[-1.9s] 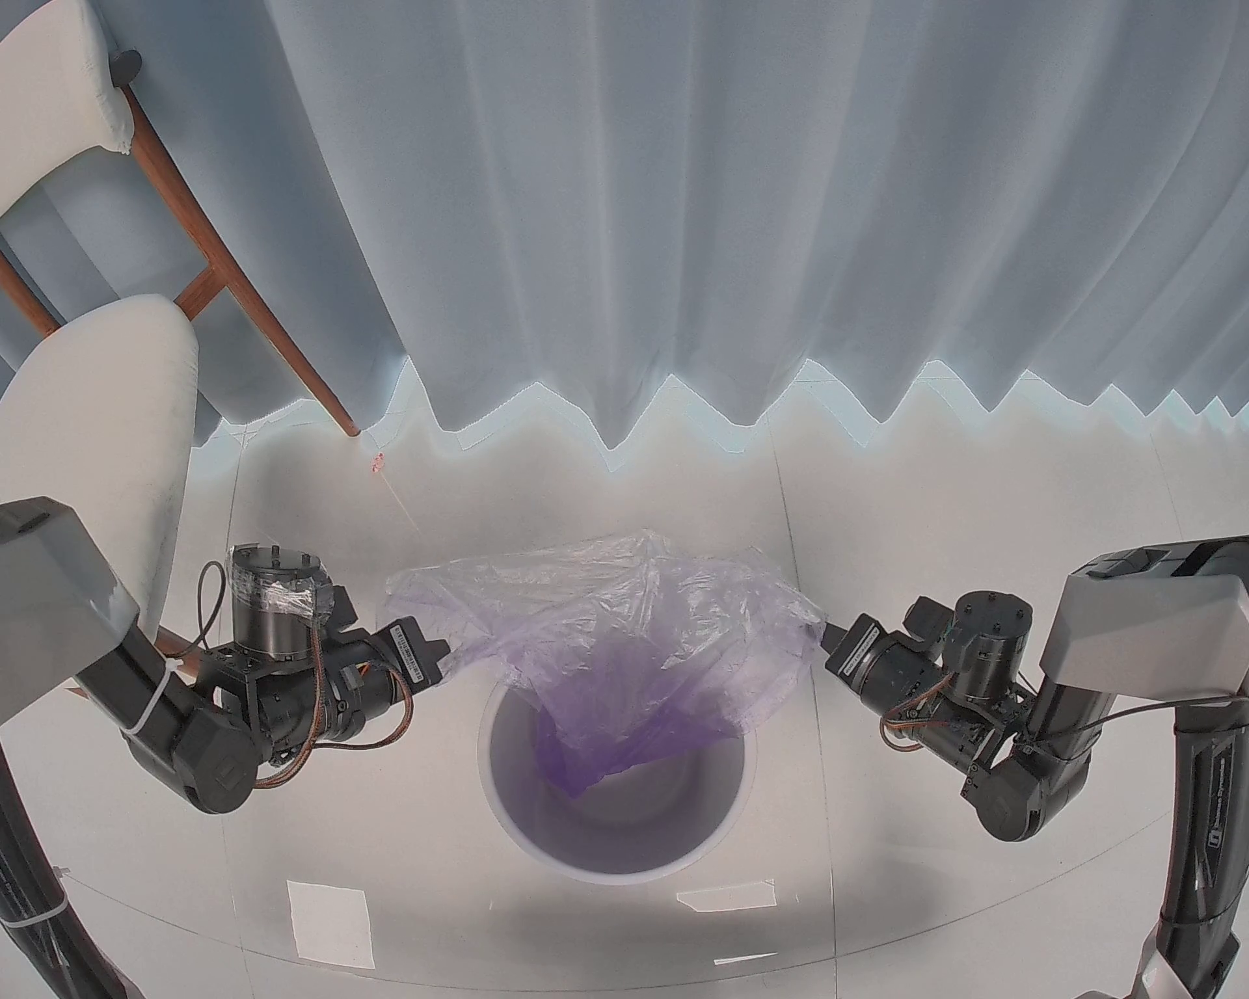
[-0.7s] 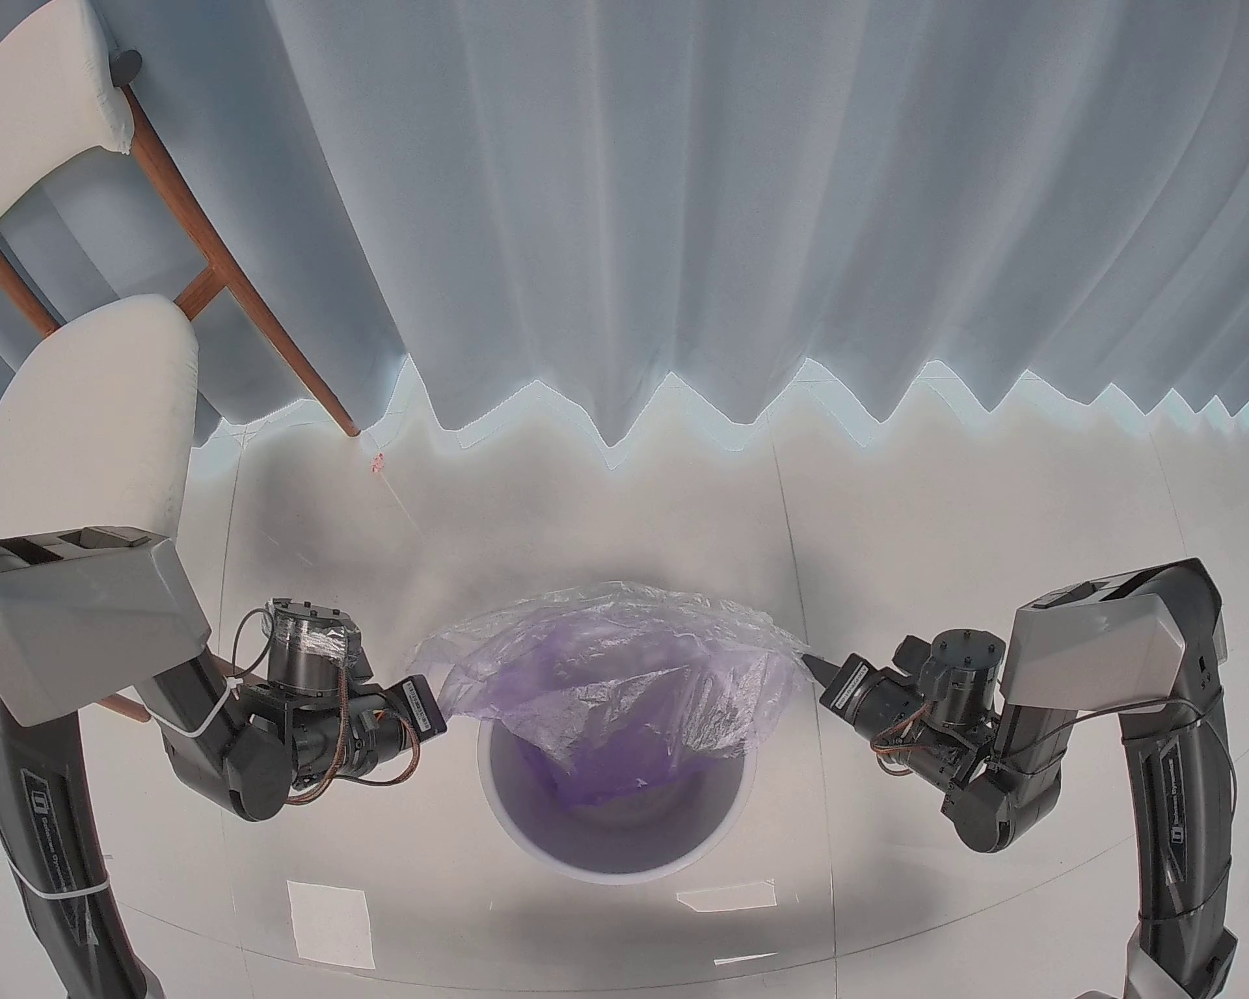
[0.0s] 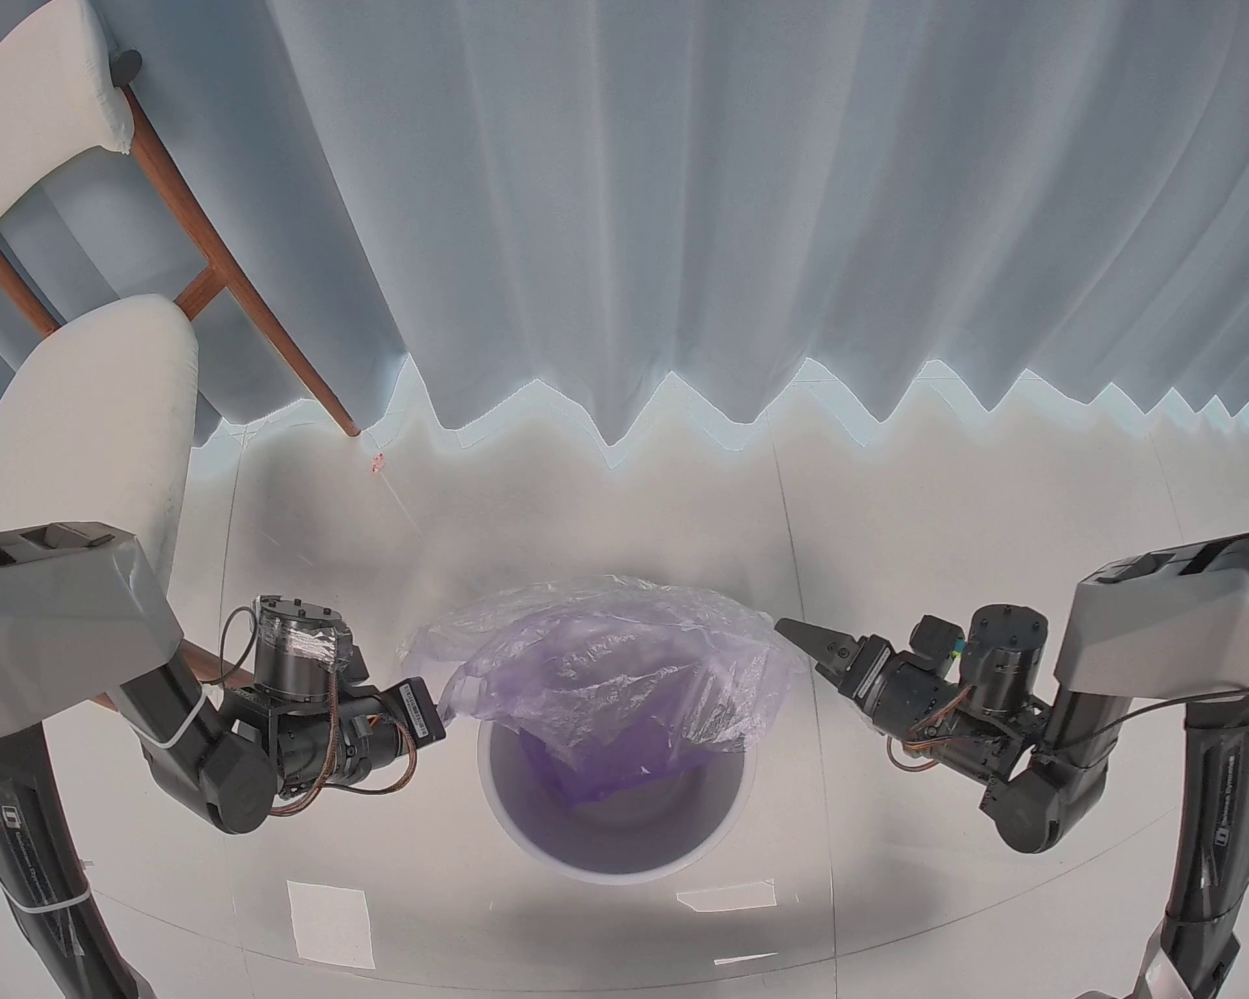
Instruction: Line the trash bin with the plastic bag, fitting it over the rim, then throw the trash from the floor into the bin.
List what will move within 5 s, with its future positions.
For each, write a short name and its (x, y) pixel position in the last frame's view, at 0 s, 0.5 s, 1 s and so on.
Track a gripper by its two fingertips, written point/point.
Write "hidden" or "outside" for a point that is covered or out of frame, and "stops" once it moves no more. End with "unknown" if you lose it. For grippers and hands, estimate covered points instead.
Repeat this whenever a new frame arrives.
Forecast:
purple plastic bag: (609, 679) (588, 700) (582, 720) (581, 737) (586, 739) (589, 739) (588, 745) (587, 753) (586, 758) (590, 751) (594, 745)
robot's left gripper: (446, 715)/(450, 714) (414, 775)/(418, 774) (429, 861)/(433, 861) (436, 877)/(441, 878) (456, 897)/(461, 899) (461, 900)/(466, 902) (447, 887)/(452, 888) (445, 890)/(450, 891) (391, 845)/(480, 854) (363, 810)/(448, 805) (372, 809)/(457, 807)
robot's right gripper: (784, 633)/(822, 674) (737, 696)/(788, 748) (674, 743)/(737, 789) (653, 724)/(716, 768) (649, 712)/(708, 755) (677, 735)/(683, 739) (700, 724)/(704, 726) (720, 763)/(723, 765) (725, 811)/(729, 811) (720, 844)/(725, 843) (728, 867)/(733, 867)

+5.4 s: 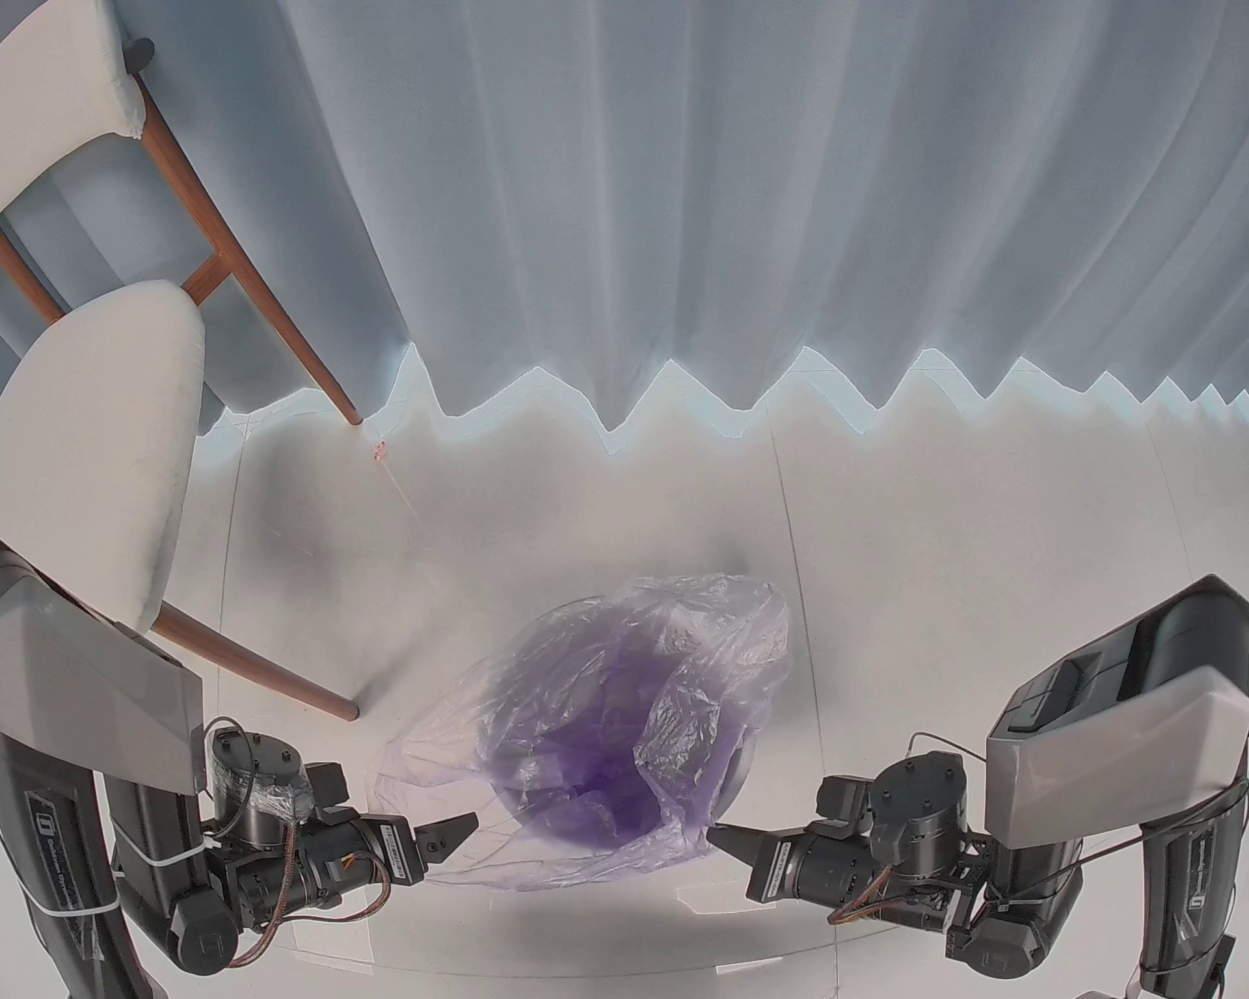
purple plastic bag: (597, 739) (584, 647) (586, 653) (600, 694) (604, 691) (605, 677) (605, 670) (605, 669) (602, 710) (602, 724) (603, 730)
robot's left gripper: (390, 819)/(471, 821) (391, 759)/(470, 753) (388, 782)/(471, 783) (399, 811)/(484, 814) (408, 801)/(489, 794) (403, 797)/(485, 789) (384, 744)/(470, 732) (360, 659)/(453, 678) (374, 579)/(481, 629) (400, 515)/(499, 513) (413, 557)/(521, 578)
robot's right gripper: (716, 836)/(720, 835) (715, 684)/(719, 685) (736, 724)/(740, 725) (764, 757)/(767, 757) (768, 734)/(778, 736) (736, 767)/(803, 771) (742, 733)/(808, 733) (745, 724)/(816, 746) (765, 703)/(851, 695) (735, 671)/(815, 666) (733, 665)/(787, 672)

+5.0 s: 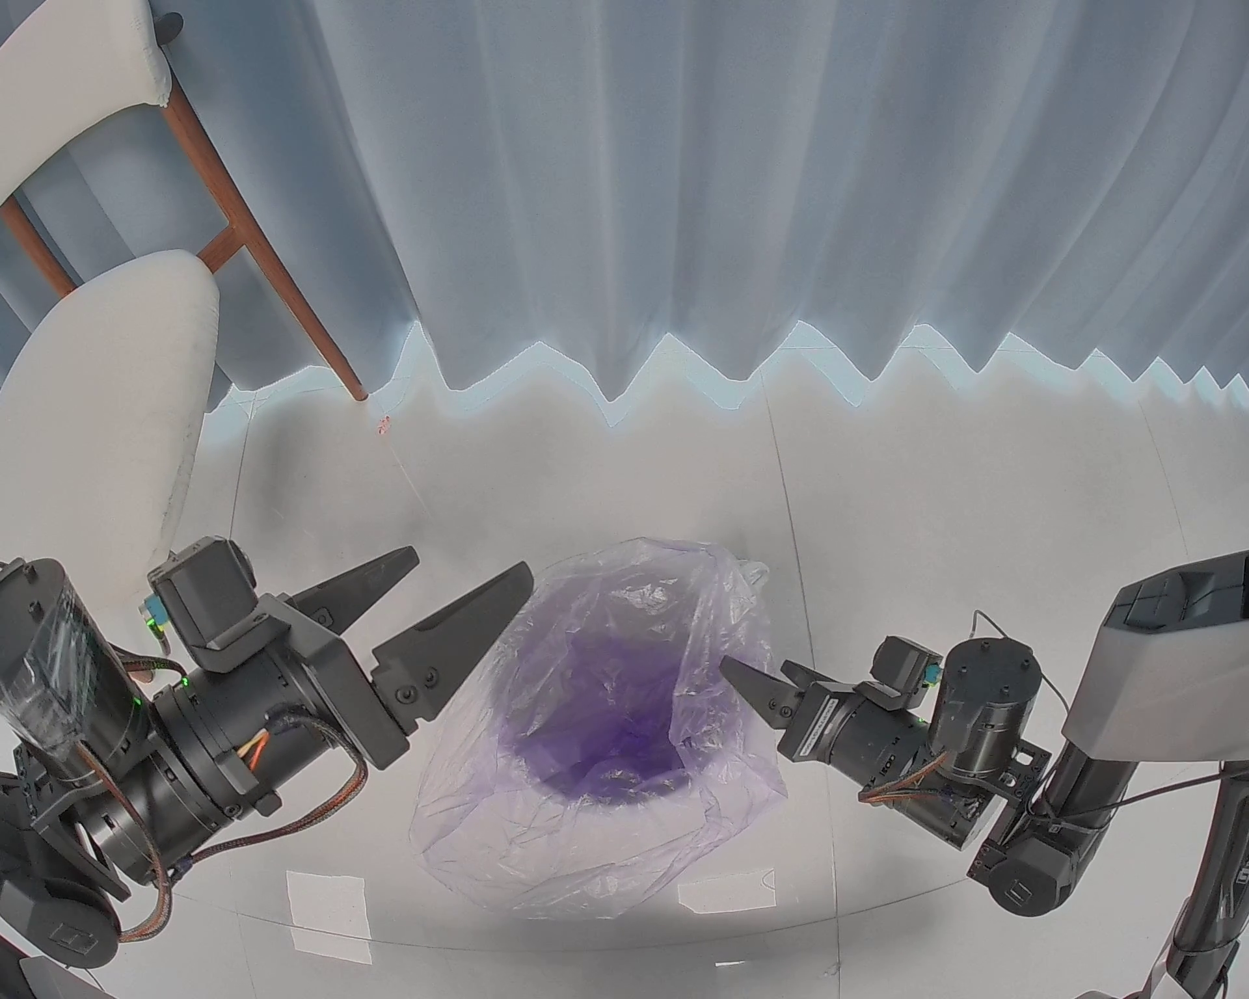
purple plastic bag: (603, 730) (619, 711) (630, 703) (626, 702) (619, 702) (599, 675) (597, 685) (602, 685) (607, 685) (612, 686) (619, 693)
robot's left gripper: (413, 557)/(521, 578) (427, 578)/(536, 601) (431, 669)/(526, 693) (478, 638)/(558, 657) (516, 610)/(520, 610) (495, 564)/(498, 564) (491, 592)/(494, 592) (516, 579)/(520, 579) (505, 595)/(509, 595) (498, 605)/(501, 604) (499, 614)/(503, 613)
robot's right gripper: (733, 665)/(787, 672) (806, 584)/(808, 587) (809, 580)/(811, 583) (806, 582)/(808, 585) (813, 571)/(814, 574) (813, 549)/(814, 552) (811, 548)/(812, 551) (827, 558)/(829, 561) (816, 604)/(818, 607) (807, 631)/(810, 634) (804, 643)/(809, 648)

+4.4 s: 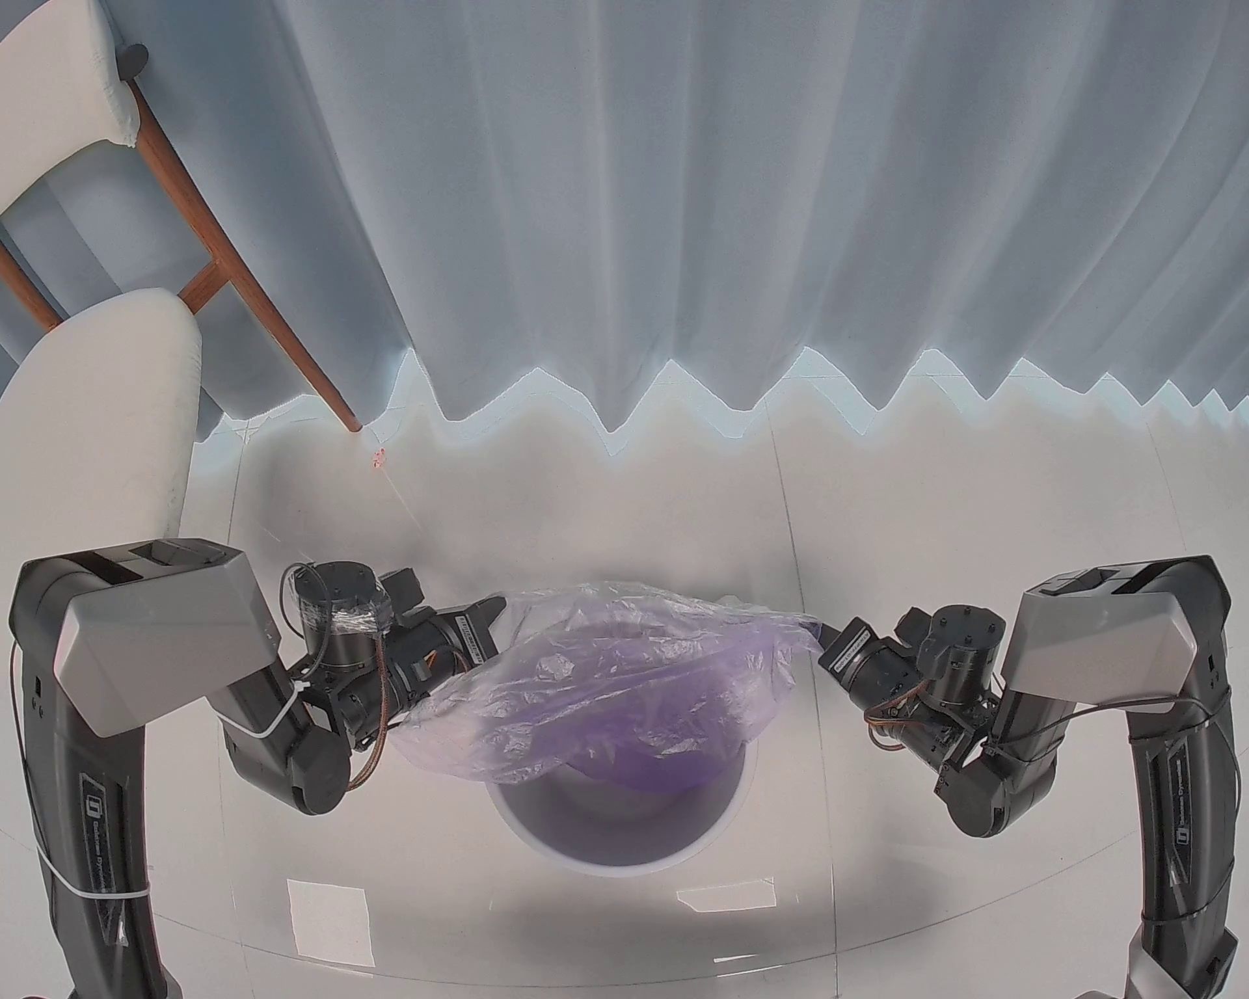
purple plastic bag: (611, 685) (617, 691) (613, 692) (609, 693) (608, 698) (607, 700) (606, 700) (604, 701) (601, 707) (595, 720) (613, 675)
robot's left gripper: (496, 601)/(500, 600) (500, 615)/(503, 615) (492, 605)/(495, 604) (483, 615)/(487, 614) (487, 631)/(491, 630) (491, 636)/(495, 636) (491, 636)/(495, 636) (490, 637)/(494, 636) (470, 637)/(474, 637) (406, 749)/(410, 750) (395, 763)/(400, 763)
robot's right gripper: (808, 627)/(810, 629) (805, 642)/(808, 644) (798, 618)/(840, 661) (783, 658)/(840, 718) (683, 630)/(742, 728) (603, 613)/(656, 718) (603, 666)/(660, 762) (619, 708)/(634, 733) (660, 745)/(664, 750) (736, 736)/(740, 740) (786, 661)/(790, 665)

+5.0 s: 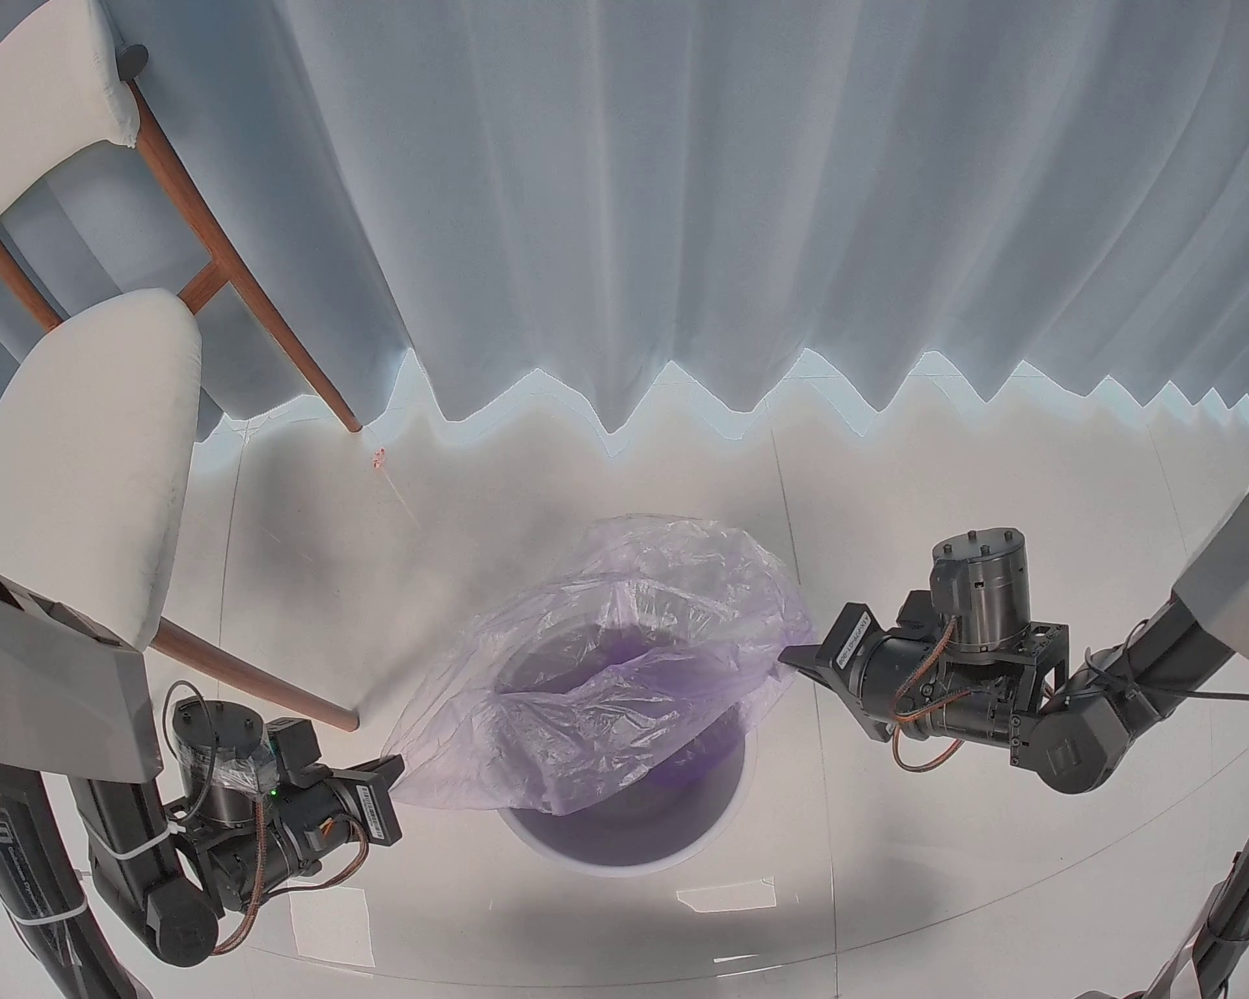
purple plastic bag: (613, 675) (614, 691) (615, 704) stops
robot's left gripper: (395, 763)/(400, 763) (412, 787)/(416, 787) (418, 804)/(423, 805) (419, 798)/(424, 798) (424, 784)/(428, 785) (368, 760)/(461, 769) (413, 716)/(500, 736) (497, 762)/(578, 790) (544, 881)/(622, 931) (503, 814)/(593, 855) (491, 789)/(578, 811)
robot's right gripper: (786, 661)/(790, 665) (787, 687)/(790, 690) (786, 701)/(805, 720) (778, 698)/(854, 679) (770, 651)/(846, 635) (778, 634)/(854, 620) (733, 643)/(800, 648) (667, 648)/(741, 652) (642, 662)/(707, 680) (647, 641)/(710, 662) (624, 628)/(689, 652)

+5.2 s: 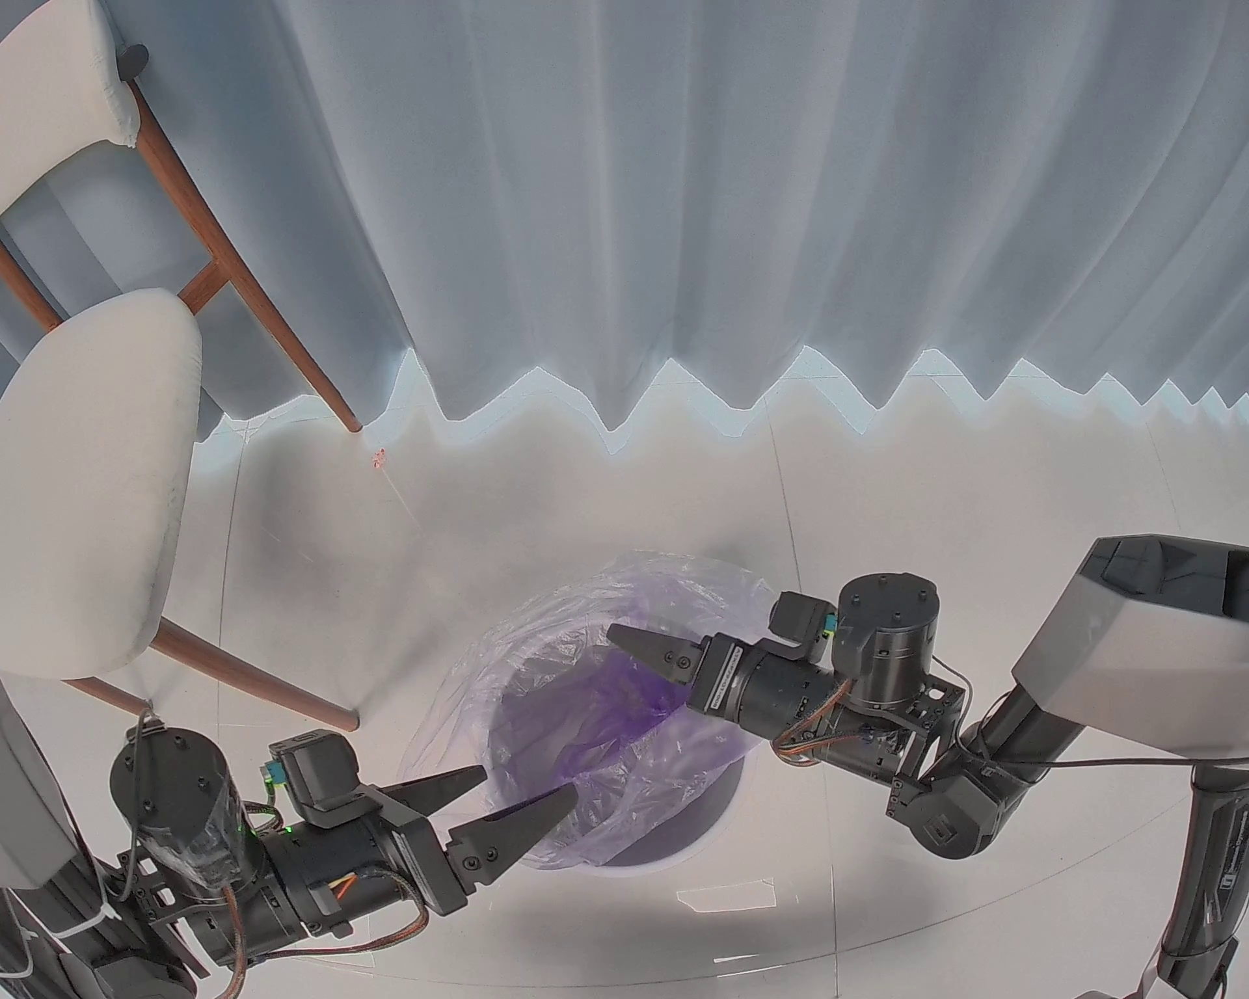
purple plastic bag: (607, 708) (609, 685) (607, 593) stops
robot's left gripper: (481, 773)/(567, 795) (482, 773)/(570, 799) (482, 775)/(569, 801) (477, 788)/(554, 787) (460, 777)/(538, 775) (452, 758)/(535, 755) (464, 716)/(546, 698) (454, 720)/(532, 697) (452, 740)/(530, 719) (446, 751)/(522, 729) (425, 738)/(496, 711)
robot's right gripper: (615, 639)/(682, 662) (588, 712)/(660, 726) (586, 741)/(660, 751) (590, 756)/(665, 765) (607, 778)/(685, 777) (626, 823)/(703, 808) (695, 768)/(758, 776) (660, 737)/(729, 751) (664, 735)/(734, 751) (676, 745)/(746, 763) (705, 707)/(769, 733)

